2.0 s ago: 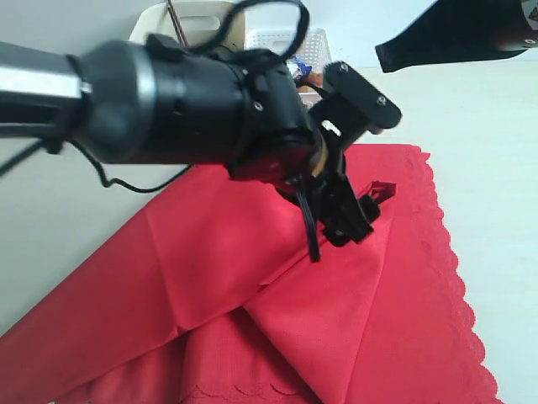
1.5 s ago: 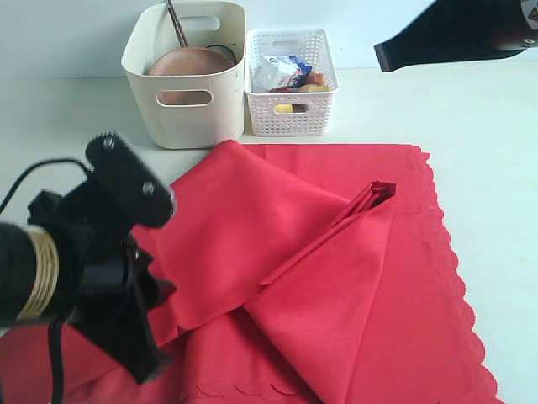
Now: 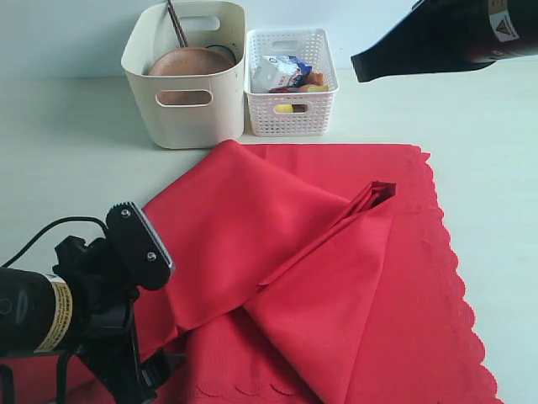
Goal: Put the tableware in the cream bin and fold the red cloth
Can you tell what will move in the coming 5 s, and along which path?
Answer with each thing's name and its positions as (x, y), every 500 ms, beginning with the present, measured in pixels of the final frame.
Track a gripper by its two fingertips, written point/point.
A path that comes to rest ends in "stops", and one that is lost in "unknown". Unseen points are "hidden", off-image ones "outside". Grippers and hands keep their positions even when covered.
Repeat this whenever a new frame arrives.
red scalloped cloth: (294, 299) (293, 300) (301, 296) (316, 294) (331, 292) (340, 290) (340, 290) (357, 289) (397, 284) (450, 269) (471, 263)
robot's left gripper: (204, 244)/(236, 326) (213, 287)/(219, 304) (281, 207)/(282, 208) (442, 96)/(442, 97) (502, 144)/(503, 145) (509, 157)/outside (245, 75)/(246, 76) (138, 136)/(139, 136) (140, 138)/(141, 138) stops
robot's right gripper: (408, 37)/(408, 37) (407, 38)/(408, 38) (406, 37)/(406, 37) (487, 43)/(488, 43) outside outside (377, 99)/(377, 99) (341, 252)/(342, 252) (419, 268)/(420, 268) (524, 257)/(524, 257) (491, 179)/(491, 179)

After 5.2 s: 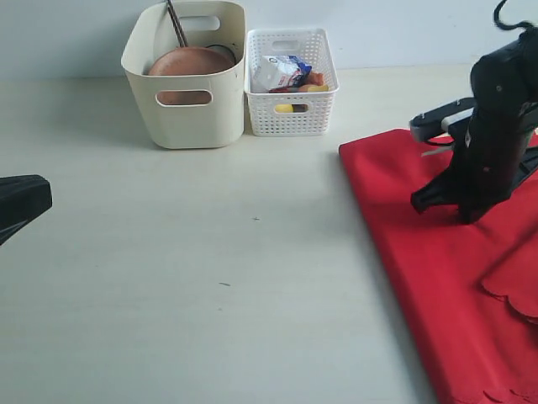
red scalloped cloth: (471, 263) (456, 217) (442, 175) (434, 149) stops
robot's left gripper: (142, 138)/(143, 139) (142, 140)/(143, 141) (142, 145)/(143, 146) (142, 159)/(143, 160) (132, 167)/(133, 168) (133, 168)/(134, 169) (133, 168)/(134, 169) (125, 180)/(125, 181) (100, 197)/(100, 197) (40, 178)/(41, 179) outside
robot's right gripper: (469, 216)/(469, 216) (438, 180)/(438, 180) (418, 139)/(418, 139) (399, 113)/(399, 113) (404, 85)/(404, 85) (406, 91)/(407, 91) (446, 77)/(447, 77) (447, 68)/(447, 68) stops

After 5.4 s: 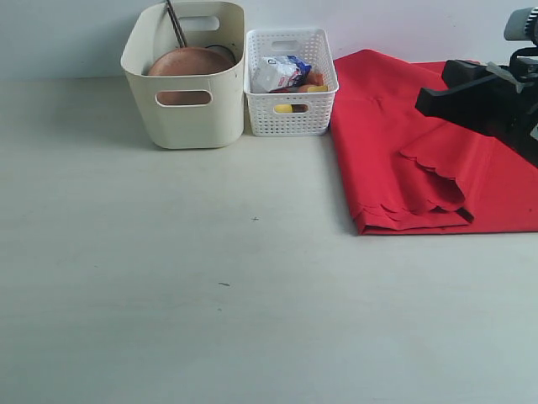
robot's right gripper: (447, 69)/(447, 69) (447, 69)/(447, 69) (447, 69)/(447, 69) (447, 69)/(447, 69) (447, 69)/(447, 69) (447, 68)/(447, 68) (493, 128)/(493, 128) outside outside outside outside

